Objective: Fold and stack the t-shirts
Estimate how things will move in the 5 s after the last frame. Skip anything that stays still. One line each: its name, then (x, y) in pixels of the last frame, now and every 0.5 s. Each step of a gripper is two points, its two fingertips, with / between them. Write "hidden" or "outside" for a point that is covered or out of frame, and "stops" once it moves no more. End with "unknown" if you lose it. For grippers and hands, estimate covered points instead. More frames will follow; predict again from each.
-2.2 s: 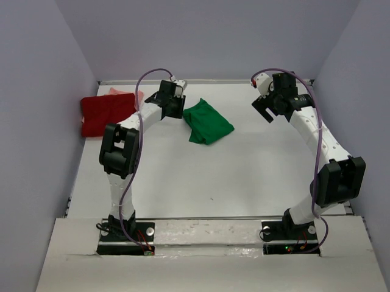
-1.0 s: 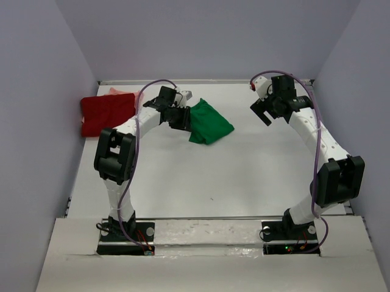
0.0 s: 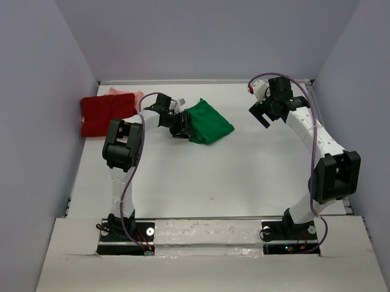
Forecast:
green t-shirt: (208, 122) (208, 122) (210, 122) (210, 120) (209, 118) (195, 117) (192, 119) stops
robot's left gripper: (189, 137)/(196, 135) (193, 132)/(198, 129) (195, 131)/(200, 129) (199, 130)/(200, 130) (196, 125)/(196, 125) (183, 119)/(183, 119) (176, 126)/(179, 126) (166, 120)/(180, 122) (124, 113)/(140, 110) (122, 117)/(138, 114) (122, 116)/(139, 113)
robot's right gripper: (266, 120)/(282, 105) (265, 122)/(280, 107) (265, 123)/(280, 107) (266, 123)/(281, 108) (266, 125)/(281, 109) (266, 123)/(281, 108) (267, 122)/(282, 107) (255, 120)/(269, 104) (202, 132)/(208, 119) (206, 153)/(209, 141) (199, 148)/(200, 132)

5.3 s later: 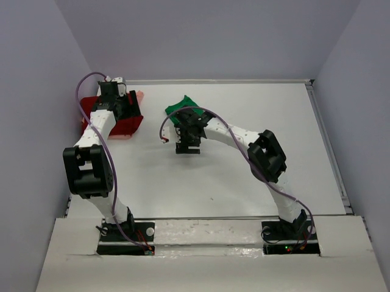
green t-shirt: (191, 119) (191, 118) (190, 117) (190, 112) stops
robot's left gripper: (122, 116)/(139, 112) (123, 116)/(139, 113) (124, 117)/(141, 114) (133, 124)/(148, 120) (160, 136)/(171, 131) (168, 130)/(176, 121) (175, 125)/(179, 114) (175, 117)/(177, 105) (175, 121)/(177, 109) (181, 119)/(183, 108) (183, 122)/(186, 111)
robot's right gripper: (191, 153)/(190, 137) (190, 148)/(188, 133) (188, 136)/(188, 136) (189, 122)/(189, 122) (192, 118)/(192, 118) (196, 125)/(196, 124) (190, 118)/(190, 117) stops

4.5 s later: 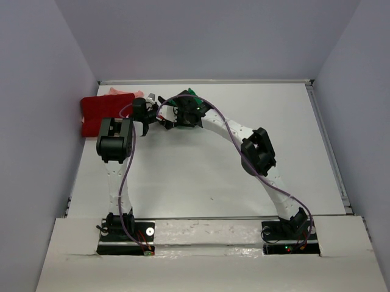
green t-shirt: (192, 109) (192, 109) (193, 109) (194, 109) (196, 109) (196, 109) (196, 109) (191, 109) (186, 111) (175, 114) (166, 116)
robot's left gripper: (181, 119)/(183, 108) (183, 122)/(186, 111) (183, 121)/(186, 115) (187, 114)/(188, 113) (187, 114)/(188, 113) (187, 115)/(188, 114) (185, 118)/(185, 117) (179, 117)/(180, 117) (173, 119)/(174, 119) (162, 122)/(163, 122) (153, 120)/(154, 120)
robot's right gripper: (188, 120)/(188, 120) (188, 120)/(188, 119) (188, 119)/(188, 119) (189, 119)/(189, 118) (190, 118)/(190, 118) (188, 125)/(191, 106) (215, 106)/(224, 87) (231, 120)/(241, 102) (231, 121)/(241, 104) (232, 124)/(242, 106) (231, 125)/(241, 108)

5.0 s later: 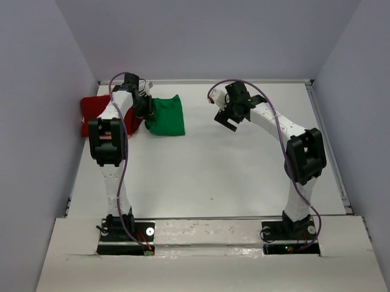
green t-shirt: (165, 116) (158, 117) (159, 117) (172, 116) (186, 115) (183, 116) stops
robot's left gripper: (153, 120)/(154, 120) (146, 119)/(148, 119) (148, 119)/(149, 119) (153, 127)/(155, 126) (172, 122)/(173, 122) (167, 119)/(171, 118) (148, 114)/(162, 112) (153, 116)/(165, 113) (157, 117)/(167, 114) (167, 115)/(174, 113) (162, 117)/(170, 116)

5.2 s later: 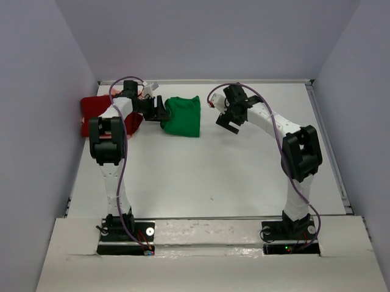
green t-shirt: (182, 116) (182, 116) (182, 116) (186, 117) (186, 118) (179, 119) (171, 120) (158, 119) (144, 118) (134, 116) (129, 110)
robot's left gripper: (162, 120)/(170, 118) (163, 117)/(173, 115) (167, 119)/(177, 117) (177, 121)/(179, 120) (178, 122)/(179, 122) (169, 120)/(171, 120) (160, 121)/(162, 122) (154, 115)/(156, 116) (133, 115)/(135, 116) (125, 109)/(127, 110) (120, 101)/(122, 102)
robot's right gripper: (235, 128)/(244, 111) (235, 130)/(244, 112) (236, 131)/(244, 114) (236, 132)/(245, 114) (236, 132)/(245, 115) (235, 136)/(243, 118) (235, 133)/(243, 115) (235, 137)/(244, 119) (235, 137)/(244, 120) (234, 140)/(243, 123) (234, 141)/(243, 124)

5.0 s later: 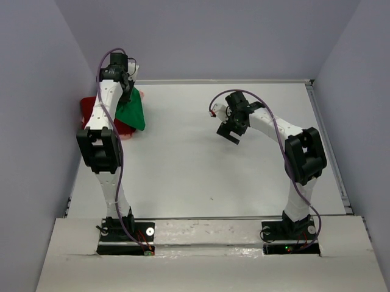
green t-shirt: (130, 110) (125, 109) (120, 111) (119, 114) (118, 114) (116, 114) stops
robot's left gripper: (120, 102)/(123, 103) (112, 101)/(114, 101) (107, 108)/(110, 109) (103, 112)/(106, 112) (103, 114)/(105, 115) (98, 114)/(101, 114) (97, 117)/(99, 118) (85, 114)/(100, 118) (79, 111)/(98, 116) (62, 82)/(86, 88) (114, 108)/(132, 112)
robot's right gripper: (234, 141)/(243, 124) (234, 140)/(242, 123) (234, 140)/(242, 124) (235, 140)/(243, 123) (235, 142)/(244, 125) (236, 145)/(245, 129) (237, 146)/(245, 130) (238, 148)/(246, 132) (238, 148)/(246, 132) (237, 149)/(245, 132) (241, 150)/(250, 133)

